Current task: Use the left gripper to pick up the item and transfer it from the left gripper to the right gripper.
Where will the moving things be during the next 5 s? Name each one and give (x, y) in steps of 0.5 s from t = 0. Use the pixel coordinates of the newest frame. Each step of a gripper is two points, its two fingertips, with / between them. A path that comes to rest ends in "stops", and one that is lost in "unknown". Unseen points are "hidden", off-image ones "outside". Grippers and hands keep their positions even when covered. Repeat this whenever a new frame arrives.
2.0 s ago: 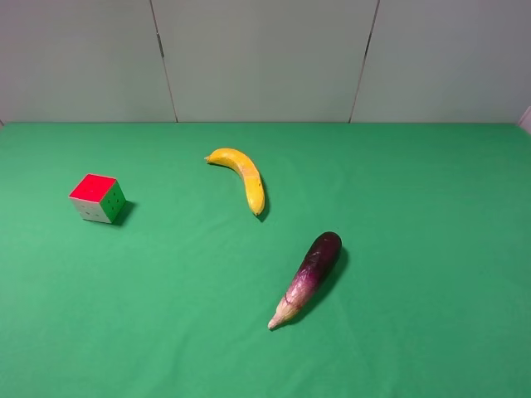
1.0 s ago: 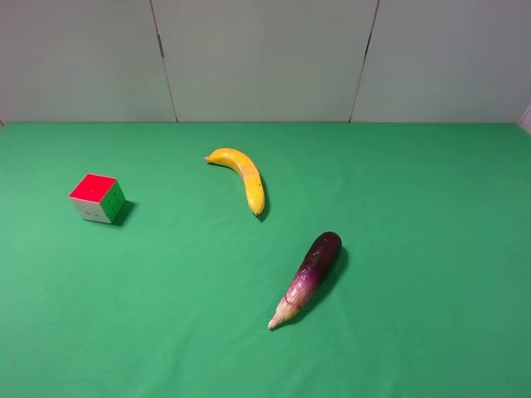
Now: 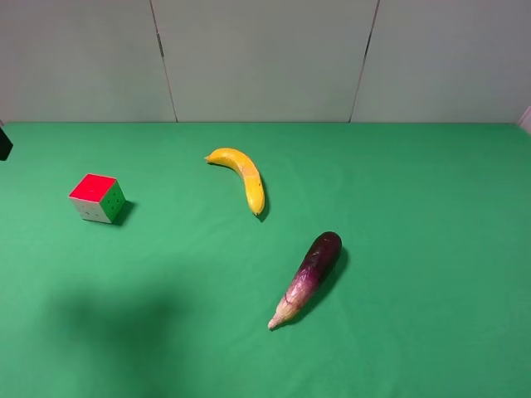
Rubik's cube: (98, 198) (98, 198) (98, 198) (98, 198) (98, 198) (96, 198) (89, 183) (74, 151) (86, 124) (159, 115) (217, 109)
left gripper: (4, 159)/(0, 162) (58, 175)/(2, 177) (97, 188)/(29, 189) (116, 200)/(54, 198) (123, 210)/(65, 207) (117, 206)/(77, 200) (111, 189)/(68, 182) (99, 156)/(47, 147) (115, 126)/(53, 122) (184, 111)/(126, 115) (243, 101)/(183, 112)

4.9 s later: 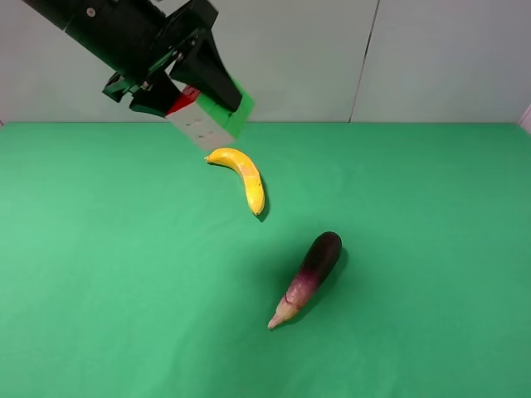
Rubik's cube: (211, 112) (236, 101) (262, 90) (301, 58) (353, 88) (376, 95) (389, 95) (390, 93) (391, 91) (392, 95) (394, 95)
left gripper: (237, 105)/(177, 114) (262, 87)/(202, 108) (287, 68)/(227, 102) (321, 24)/(266, 84) (377, 55)/(315, 114) (403, 59)/(337, 120) (418, 58)/(349, 121) (419, 55)/(350, 120) (420, 53)/(352, 119) (431, 27)/(363, 131) (397, 3)/(350, 114)
right gripper: outside outside (453, 129)/(506, 119) (397, 116)/(446, 88) (353, 108)/(401, 82) (346, 120)/(402, 74) (344, 119)/(402, 72) (347, 116)/(402, 74) (350, 112)/(402, 77) (352, 110)/(400, 78) (355, 108)/(403, 77)

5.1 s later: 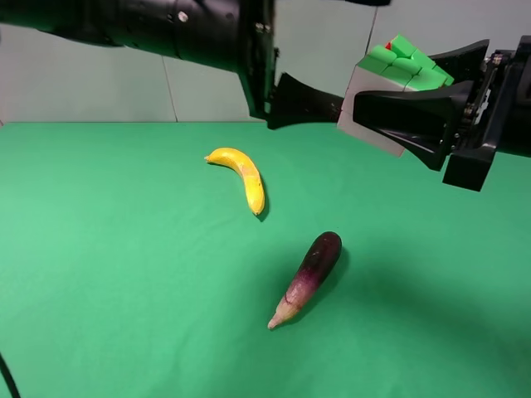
Rubik's cube: (395, 95) (398, 94) (402, 94) (404, 94) (400, 109) (402, 117) (417, 150) (415, 164) (411, 169) (406, 189) (400, 210)
left gripper: (390, 0)/(347, 110) (274, 31)/(229, 102) (150, 81)/(88, 102) (19, 188)/(3, 191) outside outside outside outside outside outside outside
right gripper: (355, 108)/(403, 77) (359, 105)/(408, 76) (363, 104)/(412, 76) (365, 104)/(414, 76) (363, 119)/(410, 91) (367, 126)/(412, 100) (385, 155)/(427, 135) (385, 172)/(429, 153) (385, 178)/(428, 160) (383, 200)/(424, 181) (380, 222)/(419, 204)

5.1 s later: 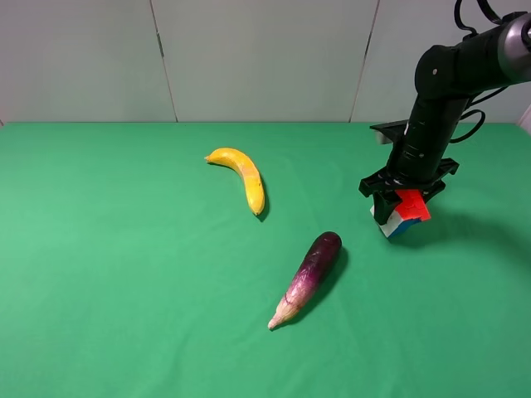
right gripper: (379, 222)/(418, 204) (370, 225)/(425, 208) (370, 226)/(425, 209) (398, 201)/(462, 187) (426, 177)/(499, 165) (466, 183)/(529, 168) (514, 232)/(529, 207) outside outside outside outside

